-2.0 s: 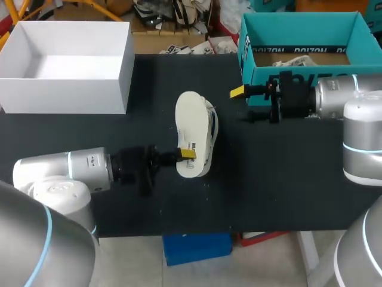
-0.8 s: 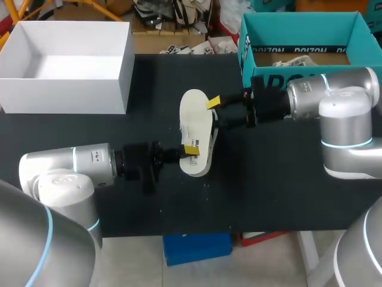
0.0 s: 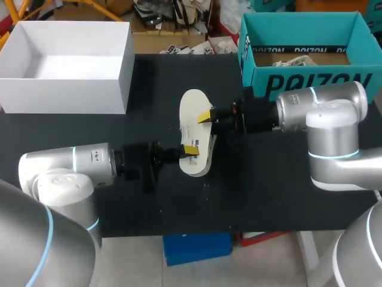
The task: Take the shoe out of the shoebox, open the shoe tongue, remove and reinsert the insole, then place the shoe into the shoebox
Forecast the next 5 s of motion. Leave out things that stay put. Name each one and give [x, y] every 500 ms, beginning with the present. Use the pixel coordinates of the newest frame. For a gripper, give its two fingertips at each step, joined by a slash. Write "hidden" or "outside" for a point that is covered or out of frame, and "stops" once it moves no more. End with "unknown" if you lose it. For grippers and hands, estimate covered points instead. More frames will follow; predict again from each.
robot's left gripper: [198, 152]/[197, 154] [198, 153]/[197, 154] [198, 148]/[193, 154] [191, 139]/[172, 147] [193, 146]/[169, 146] [199, 149]/[170, 148] [205, 139]/[170, 140] [207, 142]/[171, 140] [214, 140]/[179, 137] [212, 132]/[177, 130] [214, 108]/[181, 106]

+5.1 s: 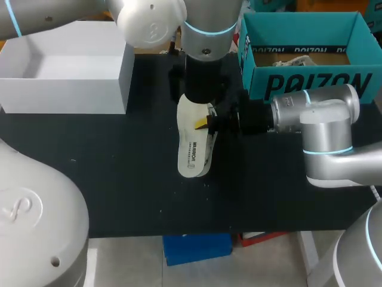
robot's left gripper: [214, 104]/[181, 102] [213, 90]/[181, 89] [211, 86]/[180, 86] [212, 96]/[179, 97] [213, 121]/[178, 122] [211, 141]/[175, 141] [211, 132]/[176, 135] [190, 131]/[160, 138] [177, 130]/[155, 141] [176, 131]/[157, 147] [171, 127]/[161, 148]

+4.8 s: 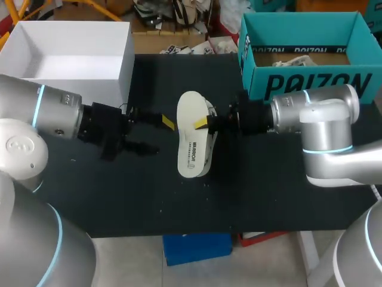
white insole: [193, 133] [193, 133] [193, 133] [193, 133] [193, 133] [193, 134] [193, 135] [190, 142] [179, 156] [169, 167] [166, 174]
robot's left gripper: [173, 128]/[160, 149] [170, 129]/[163, 146] [175, 125]/[173, 142] [186, 125]/[184, 135] [191, 126]/[190, 132] [191, 130]/[191, 132] [193, 131]/[192, 131] [190, 136]/[190, 137] [179, 151]/[178, 152] [169, 163]/[168, 164] [167, 169]/[166, 170]
robot's right gripper: [194, 127]/[194, 127] [194, 127]/[194, 127] [194, 127]/[194, 127] [194, 127]/[194, 127] [194, 127]/[194, 127] [194, 127]/[194, 127] [194, 127]/[195, 128] [197, 121]/[204, 135] [221, 128]/[232, 146] [239, 135]/[253, 153] [253, 142]/[269, 160]

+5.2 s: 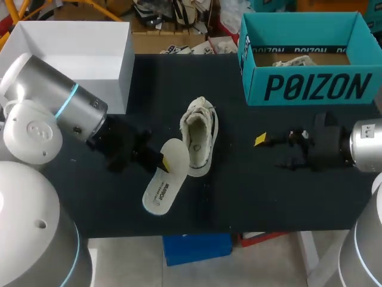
white insole: [167, 176] [177, 170] [183, 164] [187, 159] [190, 154] [193, 150] stops
robot's left gripper: [169, 171]/[168, 171] [178, 165]/[177, 166] [185, 161]/[184, 162] [189, 156]/[188, 157] [192, 151]/[191, 152] [195, 148]/[194, 148] [195, 146]/[194, 147] [197, 143]/[196, 144] [200, 142]/[191, 151] [198, 148]/[190, 155] [192, 152]/[187, 157]

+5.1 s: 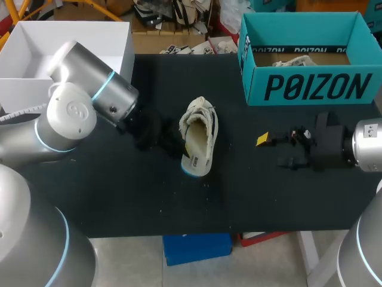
white insole: [195, 148] [197, 146] [197, 143] [198, 141] [198, 140] [198, 140] [198, 141] [198, 140] [199, 138] stops
robot's left gripper: [191, 156]/[189, 158] [192, 154]/[191, 154] [193, 150]/[193, 150] [195, 145]/[195, 146] [195, 143]/[195, 143] [201, 141]/[195, 145] [198, 146]/[189, 154] [194, 153]/[193, 155] [196, 150]/[194, 151] [197, 146]/[196, 147] [200, 148]/[199, 149]

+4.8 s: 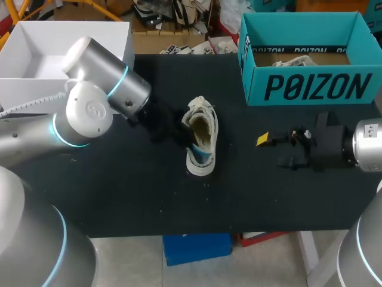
robot's left gripper: [199, 145]/[198, 146] [207, 145]/[196, 153] [201, 141]/[195, 145] [199, 149]/[198, 149] [202, 149]/[196, 153] [197, 138]/[187, 143] [192, 149]/[192, 149] [195, 153]/[195, 153] [199, 155]/[199, 155] [200, 159]/[200, 159] [203, 160]/[203, 160]

